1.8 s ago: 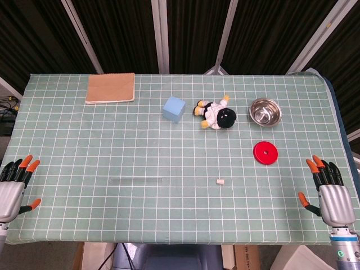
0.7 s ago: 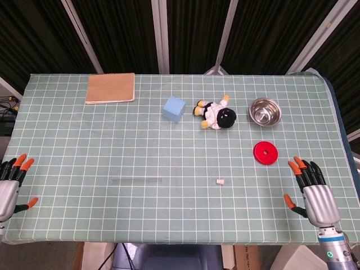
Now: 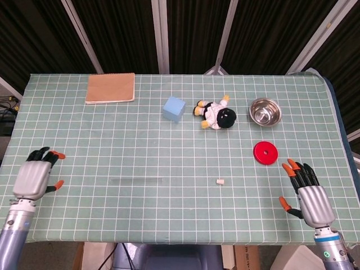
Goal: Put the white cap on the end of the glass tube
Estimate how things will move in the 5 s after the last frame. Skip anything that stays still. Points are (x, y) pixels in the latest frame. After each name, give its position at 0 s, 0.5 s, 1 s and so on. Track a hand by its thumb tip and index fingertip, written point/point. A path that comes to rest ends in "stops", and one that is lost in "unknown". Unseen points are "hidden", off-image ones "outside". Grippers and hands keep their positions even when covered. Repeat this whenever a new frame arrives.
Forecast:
clear glass tube: (137, 179) (137, 179) (137, 179) (137, 179) (137, 179) (138, 177) (137, 170) (126, 161) (116, 157) (110, 156) (111, 156)
left robot hand: (62, 182)/(65, 157) (112, 179)/(116, 160) (121, 183)/(125, 166) (133, 184)/(137, 170) (134, 185)/(137, 174) (136, 182)/(137, 175) (137, 174)/(139, 167) (123, 165)/(126, 157) (113, 161)/(116, 153) (108, 160)/(111, 152) (109, 160)/(111, 152)
right robot hand: (280, 197)/(283, 164) (281, 198)/(283, 164) (281, 198)/(283, 164) (280, 198)/(283, 164) (281, 198)/(284, 164) (281, 197)/(285, 164) (280, 198)/(283, 165) (266, 198)/(264, 172) (238, 198)/(235, 184) (225, 192)/(224, 184) (219, 189)/(218, 179)

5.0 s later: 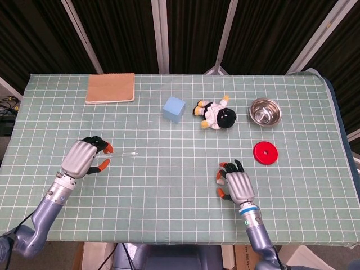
clear glass tube: (111, 156) (109, 154) (108, 154) (107, 154) (108, 153) (116, 150) (129, 144) (139, 142) (143, 142) (147, 142) (152, 143)
small white cap: (220, 182) (220, 182) (220, 181) (220, 181) (219, 179) (221, 164) (218, 141) (208, 134) (203, 134) (193, 136) (187, 135)
left robot hand: (109, 160)/(111, 152) (107, 158)/(110, 151) (106, 158)/(109, 151) (105, 159)/(108, 151) (107, 158)/(109, 150) (114, 154)/(117, 147) (128, 148)/(131, 140) (138, 145)/(141, 138) (143, 146)/(145, 138) (147, 147)/(148, 139) (151, 148)/(153, 140)
right robot hand: (219, 189)/(218, 179) (221, 186)/(219, 177) (222, 185)/(221, 176) (222, 184)/(222, 177) (221, 183)/(222, 176) (224, 168)/(225, 162) (221, 145)/(221, 138) (213, 138)/(210, 131) (207, 138)/(205, 130) (197, 140)/(193, 132) (190, 139)/(186, 131)

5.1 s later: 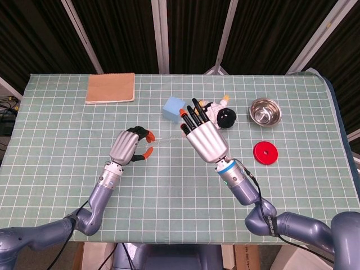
clear glass tube: (152, 143) (156, 142) (156, 143) (157, 143) (159, 143) (160, 145) (160, 145) (160, 145) (157, 147) (152, 155) (149, 164)
small white cap: (186, 135) (184, 136) (184, 136) (184, 137) (184, 137) (183, 138) (183, 141) (184, 140) (181, 143) (176, 153) (173, 165)
left robot hand: (152, 148)/(154, 141) (155, 147)/(156, 140) (155, 148)/(157, 140) (157, 148)/(159, 140) (158, 149)/(160, 141) (160, 150)/(161, 142) (160, 150)/(161, 142) (160, 150)/(162, 142) (156, 152)/(158, 145) (150, 159)/(152, 152) (146, 167)/(149, 161)
right robot hand: (190, 139)/(185, 131) (188, 140)/(184, 132) (188, 140)/(184, 132) (188, 141)/(183, 133) (188, 141)/(183, 133) (187, 142)/(182, 134) (187, 145)/(181, 136) (188, 145)/(172, 121) (198, 142)/(182, 115) (208, 141)/(193, 111) (214, 143)/(197, 110)

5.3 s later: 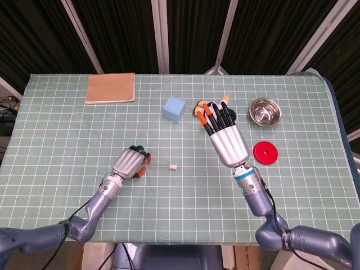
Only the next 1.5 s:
clear glass tube: (148, 164) (151, 154) stops
small white cap: (173, 167) (174, 158) stops
left robot hand: (145, 168)/(149, 162) (134, 165)/(141, 145) (98, 177)/(100, 145) (67, 191)/(66, 155)
right robot hand: (215, 145)/(198, 112) (225, 153)/(212, 120) (254, 175)/(252, 141) (278, 196)/(283, 160)

